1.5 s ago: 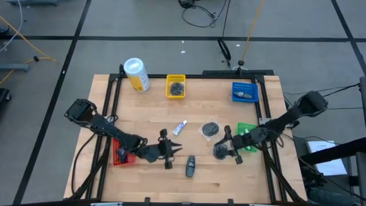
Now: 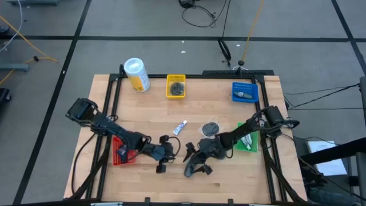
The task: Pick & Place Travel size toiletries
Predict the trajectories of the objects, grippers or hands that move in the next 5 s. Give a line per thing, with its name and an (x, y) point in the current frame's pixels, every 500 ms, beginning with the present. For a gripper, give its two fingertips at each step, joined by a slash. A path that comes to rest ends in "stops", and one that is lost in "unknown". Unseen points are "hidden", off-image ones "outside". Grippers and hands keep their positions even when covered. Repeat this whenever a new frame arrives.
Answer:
dark grey bottle: (190, 167) (192, 162) (212, 132) (236, 97) hidden (243, 90) stops
robot's left gripper: (176, 157)/(175, 159) (177, 153)/(176, 155) (177, 148)/(177, 150) (179, 147)/(179, 149) (179, 147)/(179, 149) (179, 147)/(179, 150) (180, 143)/(180, 146) (192, 152)/(192, 154) (200, 149)/(200, 151) (200, 148)/(200, 151) (203, 145)/(203, 149)
robot's right gripper: (190, 172)/(183, 161) (191, 169)/(186, 160) (208, 142)/(207, 134) (241, 93)/(245, 88) (248, 92)/(251, 86) (248, 88)/(254, 80) (216, 117)/(217, 109) (218, 162)/(215, 154) (217, 144)/(220, 137) (217, 145)/(217, 144) (210, 145)/(210, 145)

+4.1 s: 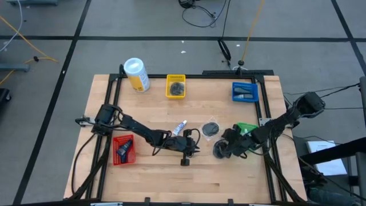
black disc in clear wrapper: (220, 151) (220, 152) (215, 149) (211, 145) (207, 141) (189, 107) (178, 85) (177, 84) (176, 84) (176, 86) hidden
robot's left gripper: (200, 149)/(200, 151) (200, 148)/(200, 151) (204, 144)/(204, 149) (206, 135)/(207, 146) (205, 139)/(205, 143) (188, 121)/(189, 122) (173, 82)/(174, 82) (176, 83)/(177, 84) (172, 83)/(177, 85) (169, 83)/(173, 85) (178, 87)/(179, 88)
robot's right gripper: (218, 143)/(221, 137) (216, 145)/(216, 145) (210, 143)/(210, 143) (209, 137)/(209, 137) (206, 140)/(206, 139) (212, 150)/(213, 142) (213, 147)/(214, 140) stops

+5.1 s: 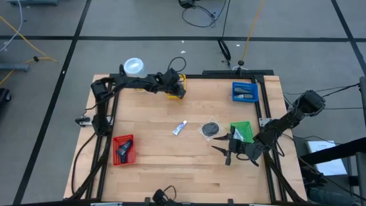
small white toothpaste tube: (180, 128) (180, 128) (180, 128) (180, 128) (180, 128) (183, 131) (187, 136) (192, 147) (193, 150) (193, 151) (198, 151)
robot's left gripper: (179, 89)/(179, 89) (180, 87)/(180, 87) (186, 126)/(186, 127) (185, 126)/(187, 130) (182, 120)/(187, 128) (183, 124)/(185, 127) (191, 135)/(192, 135) (195, 146)/(195, 147) (195, 148)/(194, 149) (195, 146)/(194, 152) (189, 142)/(188, 152)
robot's right gripper: (212, 146)/(213, 139) (212, 146)/(213, 139) (215, 152)/(215, 145) (212, 147)/(213, 140) (211, 147)/(211, 140) (211, 147)/(212, 140) (215, 151)/(214, 145) (202, 152)/(201, 143) (195, 152)/(193, 147) (194, 149)/(194, 147) (198, 151)/(197, 149)

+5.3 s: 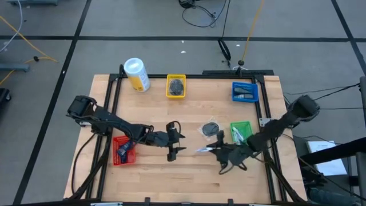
black disc in clear wrapper: (210, 129) (210, 129) (210, 129) (210, 129) (210, 129) (210, 130) (208, 134) (207, 136) (208, 136) (206, 134) (199, 132)
small white toothpaste tube: (204, 149) (238, 140) (239, 139) stops
robot's left gripper: (186, 138)/(187, 148) (185, 135)/(186, 145) (185, 135)/(186, 145) (185, 135)/(187, 145) (184, 131)/(187, 140) (190, 128)/(192, 137) (191, 130)/(193, 139) (191, 127)/(195, 136) (192, 128)/(195, 136) (191, 128)/(194, 136) (195, 125)/(199, 133)
robot's right gripper: (206, 150)/(205, 147) (240, 139)/(240, 137) (247, 128)/(249, 126) (242, 136)/(245, 131) (235, 142)/(237, 136) (211, 127)/(214, 120) (210, 123)/(212, 120) (203, 128)/(203, 128) (202, 127)/(204, 121) (202, 127)/(202, 127) (198, 123)/(198, 123)

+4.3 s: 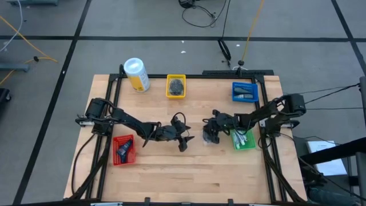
black disc in clear wrapper: (209, 136) (202, 133) (194, 130) (183, 104) (176, 86) (176, 87) (176, 87) (177, 86) hidden hidden (177, 85)
robot's left gripper: (191, 128)/(194, 136) (194, 126)/(197, 134) (196, 127)/(198, 131) (183, 114)/(184, 115) (174, 84)/(175, 84) (175, 80)/(178, 82) (174, 81)/(176, 83) (180, 84)/(180, 84) (179, 84)/(179, 84) (183, 109)/(183, 109) (187, 113)/(187, 113)
robot's right gripper: (203, 128)/(203, 126) (198, 121)/(198, 120) (198, 123)/(198, 123) (203, 126)/(204, 123) (208, 124)/(209, 121) (208, 124)/(209, 121) (208, 124)/(209, 120) (208, 123)/(209, 120) (208, 123)/(209, 120) (212, 128)/(212, 127) (225, 129)/(225, 129)

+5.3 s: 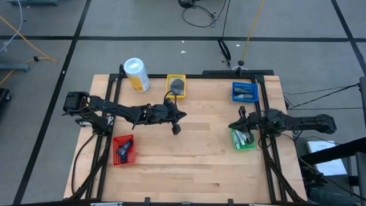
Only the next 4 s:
robot's left gripper: (187, 114)/(187, 115) (185, 112)/(185, 112) (179, 102)/(179, 103) (163, 107)/(163, 108) (142, 116)/(142, 117) (143, 123)/(143, 125) stops

